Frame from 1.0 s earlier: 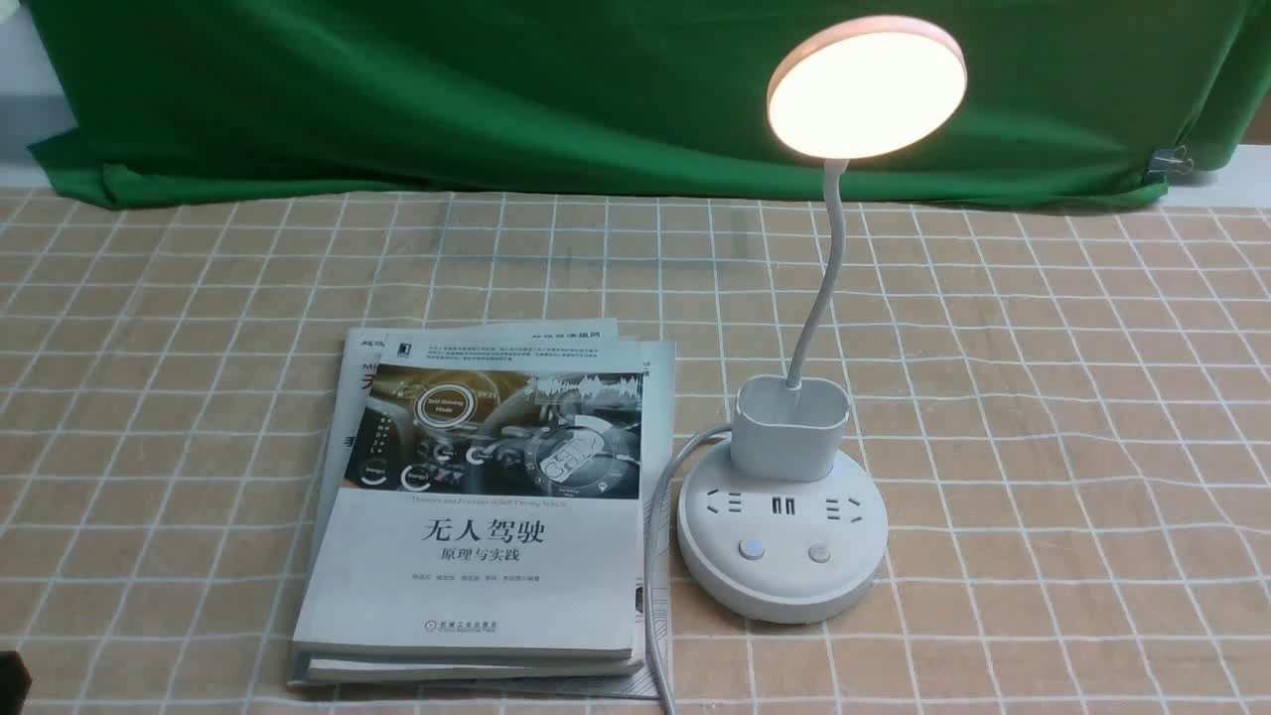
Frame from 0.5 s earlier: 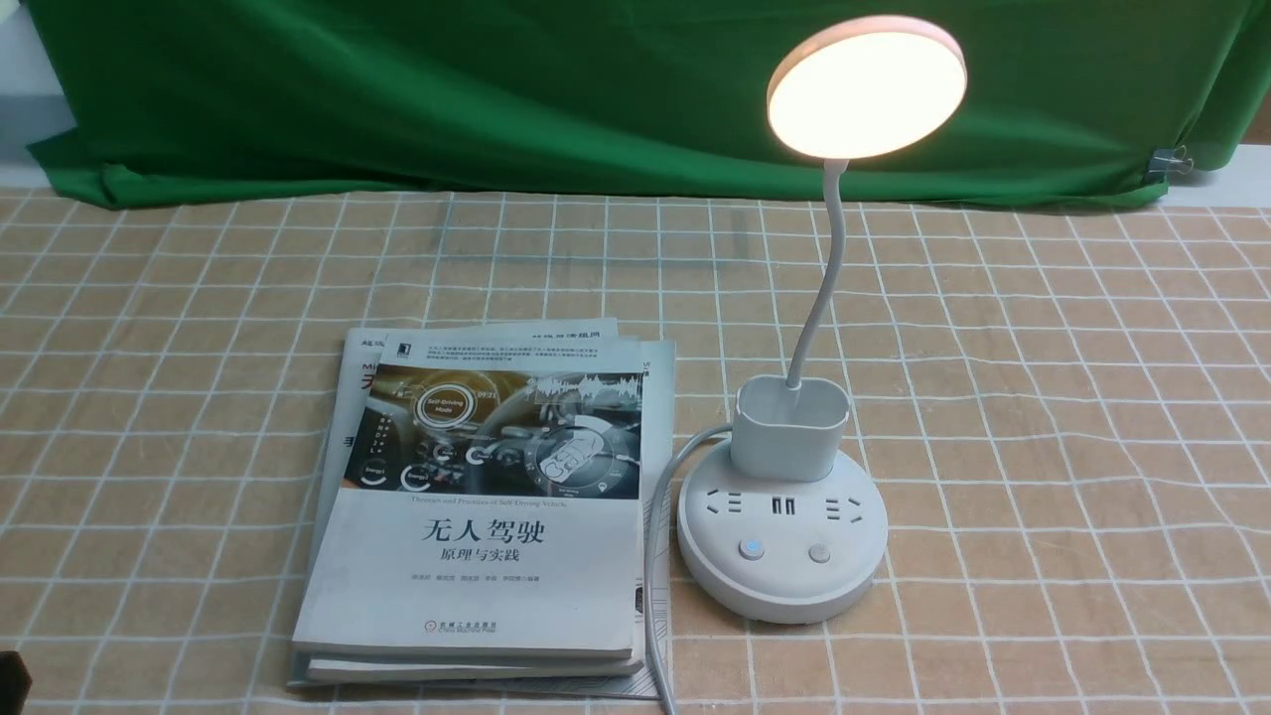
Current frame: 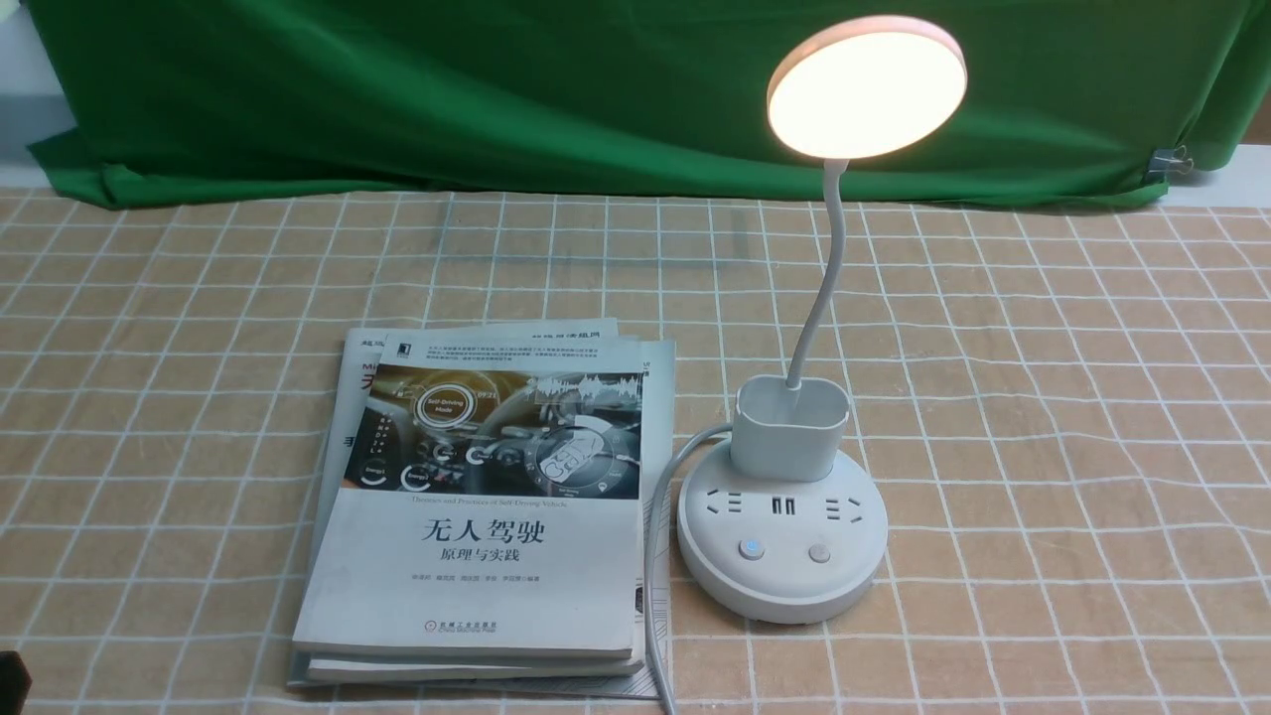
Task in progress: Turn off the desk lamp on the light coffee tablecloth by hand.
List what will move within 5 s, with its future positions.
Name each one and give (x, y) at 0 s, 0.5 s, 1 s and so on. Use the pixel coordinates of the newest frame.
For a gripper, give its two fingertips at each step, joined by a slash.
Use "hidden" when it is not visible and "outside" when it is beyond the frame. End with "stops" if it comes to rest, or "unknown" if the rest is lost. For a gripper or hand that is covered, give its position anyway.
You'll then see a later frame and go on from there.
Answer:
robot's right gripper: outside outside outside outside (878, 553)/(882, 550) (826, 543)/(830, 540) (827, 529)/(831, 526) (825, 534)/(830, 532) (825, 532)/(830, 530) (827, 518)/(832, 514) (826, 537)/(831, 534)

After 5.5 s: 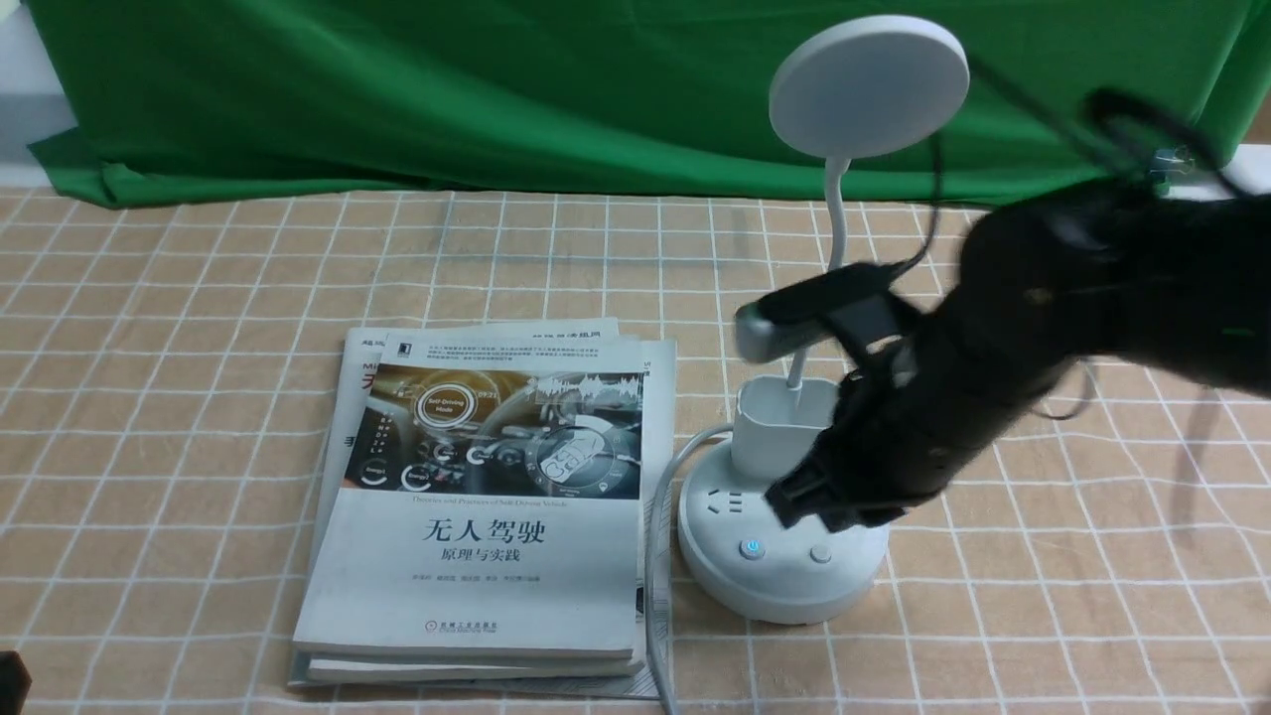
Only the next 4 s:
robot's right gripper: (841, 508)/(847, 505) (1034, 626)/(1042, 623) (1142, 559)/(1150, 555) outside outside outside outside stops

